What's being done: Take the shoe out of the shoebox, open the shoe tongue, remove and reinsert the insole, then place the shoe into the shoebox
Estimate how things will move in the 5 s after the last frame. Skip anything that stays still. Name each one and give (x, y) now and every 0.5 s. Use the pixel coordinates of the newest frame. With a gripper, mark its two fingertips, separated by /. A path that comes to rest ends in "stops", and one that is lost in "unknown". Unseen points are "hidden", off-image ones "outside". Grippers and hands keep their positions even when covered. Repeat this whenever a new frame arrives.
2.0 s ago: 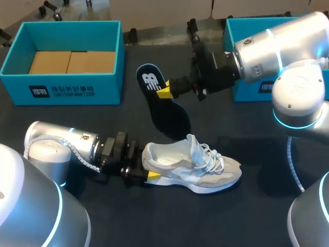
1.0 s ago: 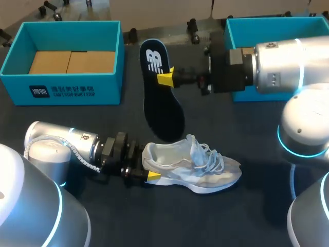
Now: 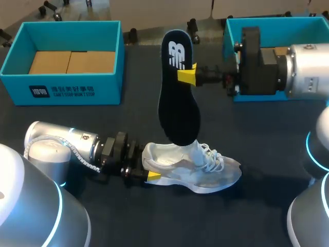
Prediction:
black and blue insole: (178, 90) (199, 95) (211, 93) (217, 94) (223, 96) stops
robot's left gripper: (164, 157)/(160, 175) (164, 157)/(160, 175) (164, 157)/(160, 175) (164, 157)/(160, 175) (164, 157)/(160, 175) (164, 157)/(160, 176) (160, 154)/(153, 175) (151, 151)/(144, 173) (146, 148)/(139, 170) (145, 146)/(139, 170) (143, 146)/(138, 170)
robot's right gripper: (179, 76)/(179, 75) (202, 79)/(202, 78) (214, 77)/(214, 76) (223, 82)/(223, 81) (227, 80)/(227, 80) stops

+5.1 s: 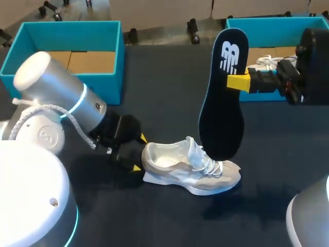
white and beige sneaker: (190, 169) (190, 169) (190, 169) (190, 169) (190, 169) (190, 169) (190, 169) (190, 169) (189, 167) (183, 161) (174, 166)
robot's left gripper: (143, 145)/(138, 169) (147, 143)/(141, 167) (148, 143)/(141, 168) (154, 140)/(146, 165) (163, 130)/(155, 156) (179, 131)/(173, 155) (181, 138)/(178, 153) (181, 144)/(179, 155) (181, 148)/(180, 150) (176, 140)/(175, 141) (165, 142)/(164, 143)

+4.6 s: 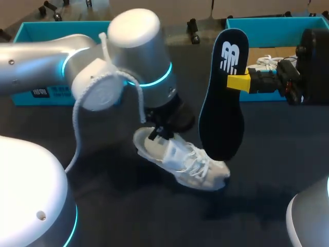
white and beige sneaker: (181, 160) (172, 167) (162, 174) (154, 182) (159, 188) (159, 192) (161, 195) (164, 194) (167, 192) stops
robot's left gripper: (174, 139)/(173, 141) (164, 143)/(162, 144) (164, 150)/(162, 151) (163, 159)/(161, 159) (168, 163)/(166, 164) (167, 168)/(165, 168) (171, 172)/(169, 173) (182, 173)/(175, 174) (199, 151)/(173, 161) (185, 113)/(163, 133) (173, 106)/(157, 129)

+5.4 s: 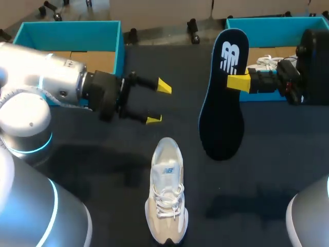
black and blue insole: (223, 96) (231, 99) (231, 87) (228, 87) (225, 85) (222, 82) (217, 81) (213, 82) (193, 87) (189, 89) (185, 90)
robot's left gripper: (169, 91)/(161, 116) (159, 80)/(158, 106) (157, 79)/(157, 105) (157, 79)/(157, 105) (152, 78)/(157, 100) (153, 77)/(157, 99) (153, 77)/(157, 99) (153, 77)/(157, 99) (153, 77)/(157, 99) (155, 77)/(159, 99) (171, 75)/(173, 96)
robot's right gripper: (227, 81)/(227, 81) (236, 81)/(235, 81) (234, 65)/(234, 65) (233, 62)/(232, 62) (229, 61)/(229, 62) (228, 58)/(228, 59) (220, 56)/(220, 57) (215, 58)/(215, 58) (194, 63)/(194, 64) (189, 64)/(189, 64) (187, 66)/(187, 67)

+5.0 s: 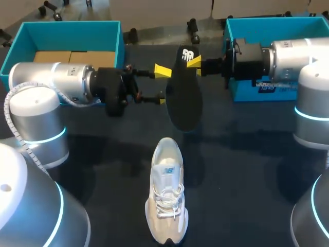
black and blue insole: (185, 90) (184, 90) (184, 90) (184, 88) (183, 87) (168, 86) (146, 86) (143, 86) (142, 82) (139, 73) (141, 74)
robot's left gripper: (171, 75)/(173, 96) (177, 81)/(177, 90) (178, 81)/(178, 88) (180, 84)/(180, 85) (179, 84)/(179, 85) (164, 83)/(164, 85) (138, 84)/(138, 85) (133, 83)/(133, 85) (137, 81)/(137, 83) (133, 72)/(132, 74) (135, 73)/(134, 73)
robot's right gripper: (187, 66)/(187, 67) (186, 66)/(187, 67) (186, 66)/(186, 66) (186, 66)/(186, 66) (187, 61)/(188, 72) (191, 63)/(192, 89) (194, 67)/(194, 92) stops

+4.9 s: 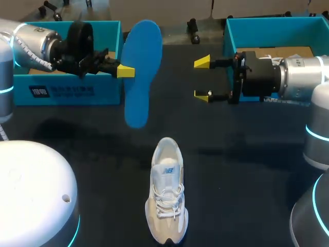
black and blue insole: (141, 73) (142, 78) (146, 84) (152, 91) (157, 98) (160, 100) (162, 101) stops
robot's left gripper: (135, 71)/(134, 72) (136, 76)/(136, 77) (142, 79)/(142, 79) (143, 83)/(144, 82) (153, 87)/(153, 86) (156, 89)/(157, 88) stops
robot's right gripper: (194, 67)/(194, 92) (194, 67)/(194, 92) (194, 67)/(194, 92) (194, 67)/(194, 92) (194, 67)/(194, 92) (194, 67)/(194, 92) (191, 65)/(195, 92) (182, 39)/(197, 69) (171, 33)/(197, 59) (153, 39)/(185, 57) (138, 48)/(173, 57)

